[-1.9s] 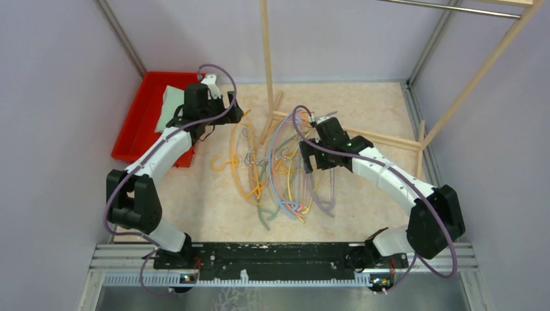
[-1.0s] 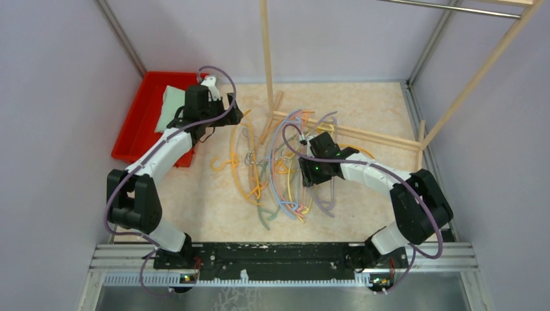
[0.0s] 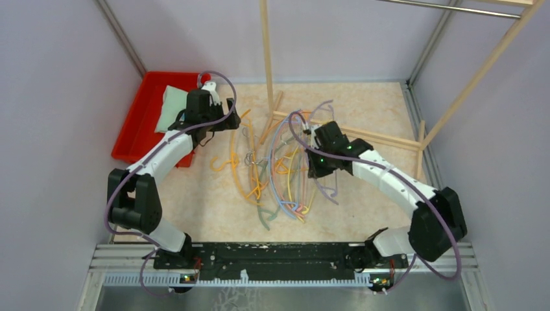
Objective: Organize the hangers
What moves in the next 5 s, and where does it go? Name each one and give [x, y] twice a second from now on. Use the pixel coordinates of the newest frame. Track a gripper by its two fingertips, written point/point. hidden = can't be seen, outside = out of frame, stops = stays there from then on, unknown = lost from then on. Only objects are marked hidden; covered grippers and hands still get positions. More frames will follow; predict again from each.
purple hanger: [323, 152] [330, 90] [340, 41] [358, 25] [375, 29] [398, 39] [415, 48] [415, 54] [415, 59] [418, 62] [422, 65]
robot's right gripper: [310, 174]/[311, 174] [311, 94]/[312, 94] [311, 52]/[311, 52] [331, 43]/[332, 43] [336, 55]/[337, 56] [355, 59]/[355, 59] [381, 68]/[382, 69] [382, 83]/[402, 96] [408, 73]/[439, 90] [389, 64]/[420, 65] [283, 130]/[294, 124]

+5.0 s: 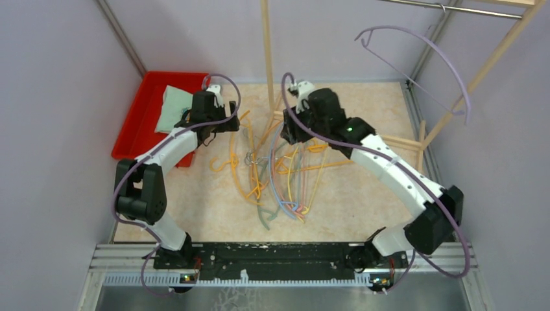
purple hanger: [422, 65] [424, 57] [419, 65] [419, 66] [422, 67] [412, 67] [413, 67] [413, 66] [407, 61] stops
blue hanger: [286, 164] [286, 164] [286, 164] [286, 164] [288, 162] [284, 148] [285, 157] stops
pink hanger: [290, 165] [290, 165] [290, 165] [290, 165] [290, 163] [286, 150] [287, 158] stops
robot's left gripper: [217, 124]/[239, 123] [210, 136]/[232, 134] [207, 138]/[229, 136] [207, 140]/[229, 137] [207, 140]/[229, 137] [207, 141]/[229, 137] [206, 140]/[228, 136] [206, 141]/[228, 137] [205, 142]/[227, 138] [204, 143]/[226, 139] [204, 146]/[226, 142]
robot's right gripper: [282, 134]/[292, 129] [264, 183]/[272, 177] [269, 191]/[277, 186] [272, 194]/[279, 189] [279, 191]/[281, 190] [278, 169]/[281, 168] [284, 183]/[285, 183] [282, 186]/[287, 183] [278, 185]/[283, 182] [274, 164]/[277, 162] [272, 175]/[281, 170]

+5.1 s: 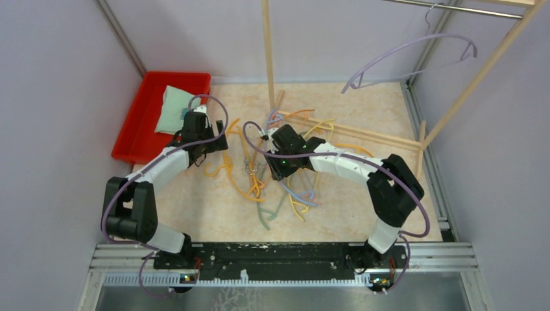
blue hanger: [284, 158] [285, 159] [285, 153] [284, 140] [284, 149] [284, 154] [284, 154] [284, 154] [285, 153] [286, 149] [307, 108]
robot's right gripper: [274, 177]/[280, 173] [278, 179]/[278, 179] [276, 160]/[277, 160] [274, 140]/[275, 140] [275, 168]/[275, 168] [272, 175]/[275, 173] [274, 179]/[276, 178] [278, 174]/[283, 171] [278, 177]/[281, 176] [278, 165]/[279, 165] [292, 126]/[292, 126]

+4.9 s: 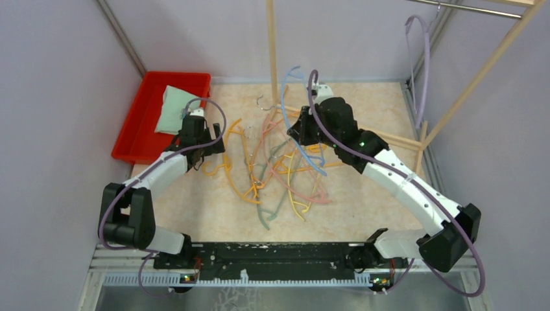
blue hanger: [301, 121] [325, 59] [322, 35] [333, 28] [351, 31] [354, 37] [350, 44] stops
robot's right gripper: [290, 130]/[290, 130] [307, 57]/[308, 57] [305, 39]/[306, 39] [318, 32]/[319, 32] [346, 37]/[346, 37] [344, 45]/[355, 53] [346, 49]/[365, 56] [271, 78]/[285, 70] [268, 185]/[275, 179] [281, 194]/[288, 189] [281, 187]/[288, 181]

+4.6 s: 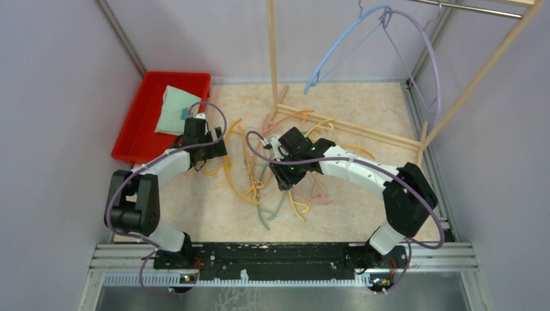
pink hanger: [290, 162] [290, 162] [290, 162] [290, 162] [290, 162] [290, 159] [286, 151] [281, 145] [283, 156] [284, 157] [277, 131]
robot's left gripper: [203, 155]/[224, 150] [203, 155]/[224, 150] [203, 157]/[224, 152] [203, 161]/[224, 156] [203, 163]/[224, 158] [202, 162]/[223, 157] [194, 147]/[216, 142] [191, 146]/[213, 140] [189, 148]/[212, 142] stops
robot's right gripper: [281, 188]/[287, 182] [282, 189]/[289, 183] [281, 191]/[287, 186] [282, 190]/[288, 185] [284, 188]/[289, 185] [288, 185]/[288, 184] [279, 152]/[280, 152] [266, 150]/[267, 150] [270, 177]/[270, 177] [270, 184]/[272, 182] [266, 156]/[267, 155]

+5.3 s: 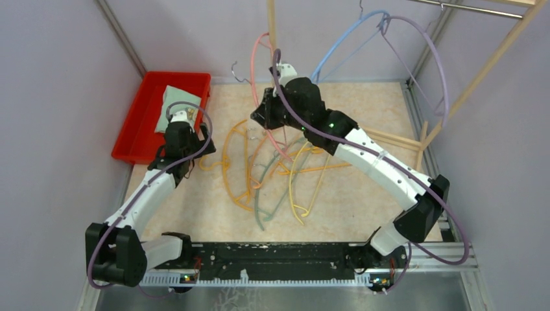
purple hanger: [421, 65] [422, 63] [421, 65] [420, 64] [421, 64] [422, 63] [422, 62] [439, 60] [472, 65] [480, 73] [486, 76]
blue hanger: [345, 48] [348, 45] [345, 48] [346, 46] [346, 47] [347, 46] [348, 45] [368, 46] [399, 54] [412, 58] [416, 61]
pink hanger: [269, 100] [264, 87] [262, 89] [279, 74] [292, 48] [299, 26] [307, 28] [337, 35] [378, 47] [388, 50] [387, 55]
robot's right gripper: [253, 114]/[254, 114] [245, 90]/[246, 90] [242, 102]/[243, 102] [262, 92]/[262, 92] [272, 53]/[273, 54] [281, 32]/[282, 32] [291, 32]/[291, 32] [314, 34]/[315, 35] [364, 43]/[365, 44] [364, 40]/[373, 53] [373, 45]/[390, 63]

